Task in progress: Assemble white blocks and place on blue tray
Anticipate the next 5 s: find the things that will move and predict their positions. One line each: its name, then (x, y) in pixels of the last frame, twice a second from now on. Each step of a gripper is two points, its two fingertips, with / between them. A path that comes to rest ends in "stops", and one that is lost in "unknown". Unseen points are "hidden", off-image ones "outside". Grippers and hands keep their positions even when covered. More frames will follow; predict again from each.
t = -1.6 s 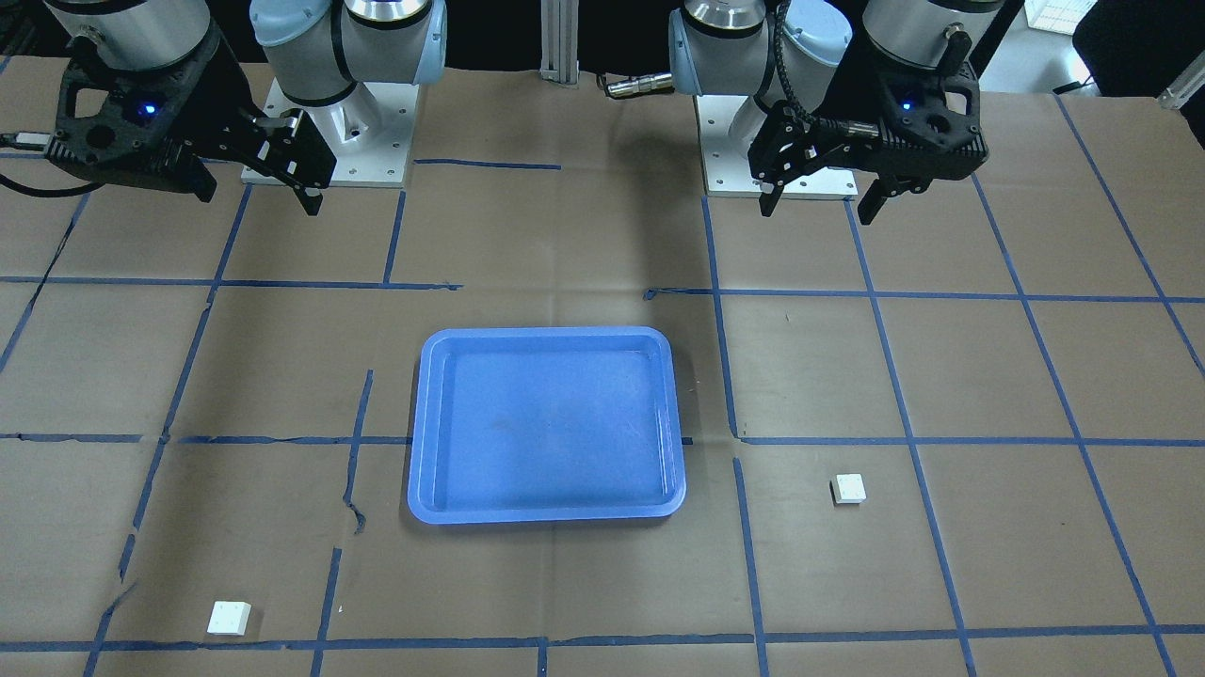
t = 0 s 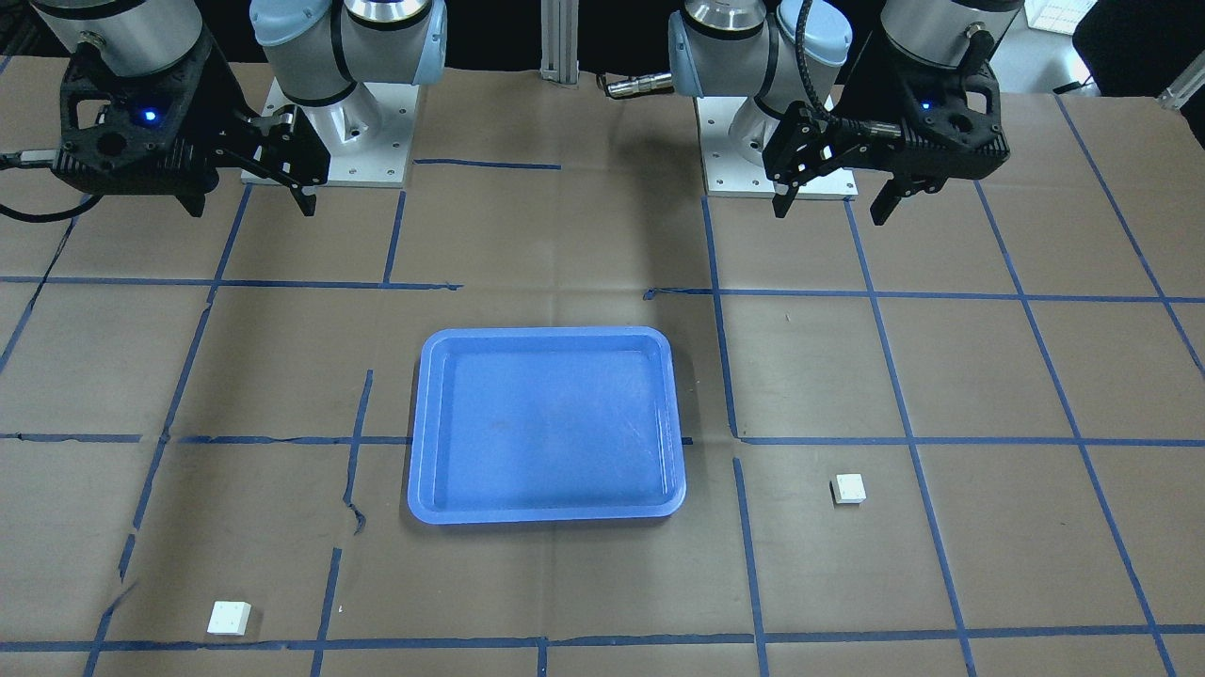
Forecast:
small white block: (849, 489) (849, 489) (849, 489) hidden hidden hidden (851, 491) hidden (601, 419) (594, 416) (582, 409)
robot's left gripper: (873, 221)/(783, 215) (917, 292)/(834, 291) (940, 443)/(863, 441) (905, 505)/(837, 502) (876, 501)/(817, 498) (861, 501)/(834, 500) (851, 500)/(826, 488) (761, 490)/(743, 466) (629, 448)/(621, 423) (562, 415)/(560, 391) (563, 419)/(562, 395)
robot's right gripper: (309, 212)/(207, 215) (281, 239)/(183, 287) (192, 293)/(122, 375) (64, 390)/(21, 494) (53, 505)/(14, 615) (120, 565)/(89, 666) (184, 575)/(163, 667) (211, 567)/(191, 652) (228, 559)/(209, 639) (225, 567)/(205, 648) (231, 574)/(210, 652)

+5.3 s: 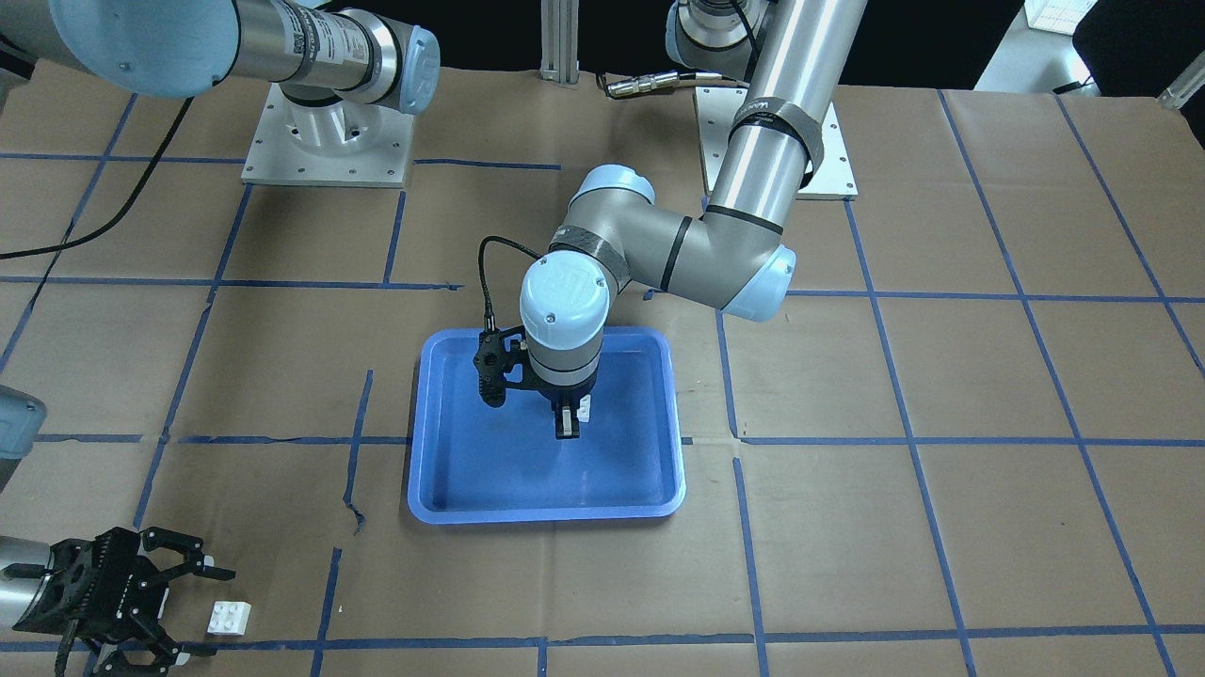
small white block: (230, 617) (230, 615) (201, 630) (271, 569) (352, 498) (464, 458) (512, 434) (534, 412) (544, 404) stops
robot's left gripper: (564, 421)/(562, 395) (564, 433)/(559, 375) (566, 415)/(559, 350) (648, 338)/(623, 269) (775, 239)/(727, 169) (801, 232)/(730, 175) (849, 236)/(756, 215) (862, 230)/(771, 233) (869, 222)/(778, 227) (880, 223)/(788, 228) (867, 227)/(776, 230)
robot's right gripper: (232, 579)/(214, 649) (231, 600)/(222, 633) (205, 613)/(195, 647) (223, 559)/(214, 595) (338, 479)/(334, 512) (469, 444)/(465, 472) (534, 412)/(529, 435) (542, 394)/(538, 416) (544, 387)/(542, 408) stops

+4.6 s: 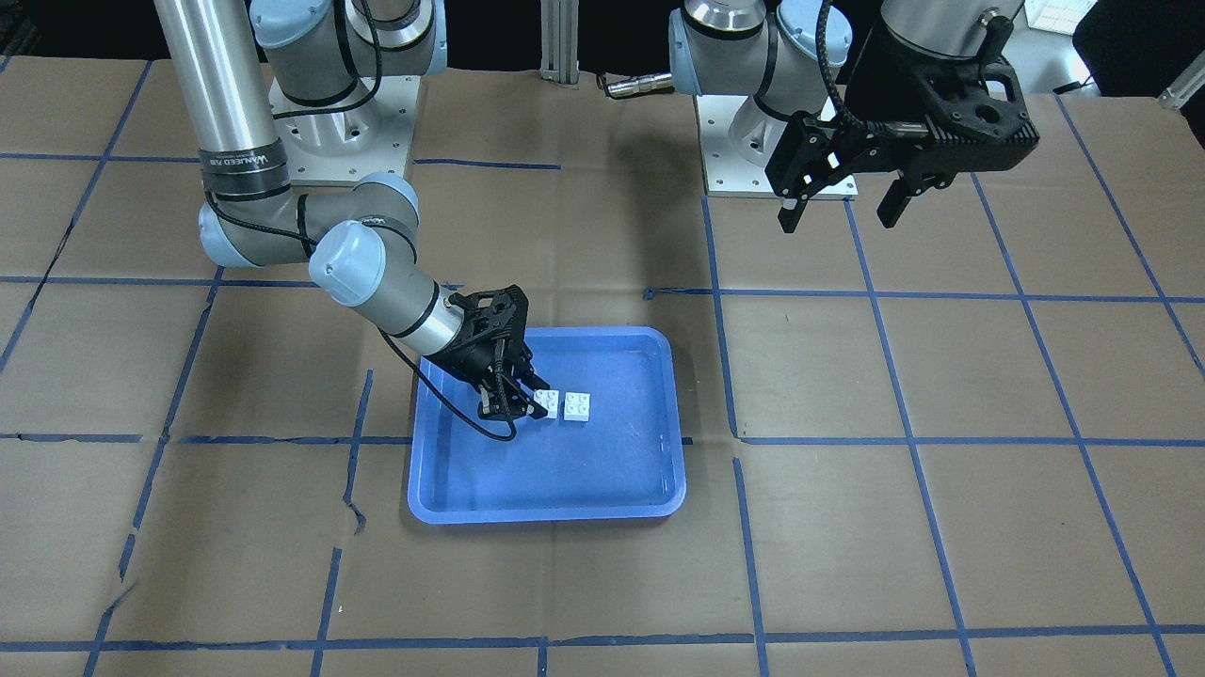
robot's left gripper: (879, 223)/(788, 228) (866, 227)/(775, 230) (871, 213)/(779, 215) (875, 190)/(784, 193) (870, 187)/(779, 190) (873, 196)/(781, 199) stops
robot's right gripper: (546, 392)/(544, 414) (552, 390)/(550, 412) (553, 390)/(550, 412) (553, 390)/(550, 412) (553, 390)/(550, 412) (553, 390)/(550, 413) (554, 386)/(549, 420) (552, 376)/(543, 430) (550, 379)/(538, 437) (540, 385)/(524, 444) (511, 375)/(490, 440)

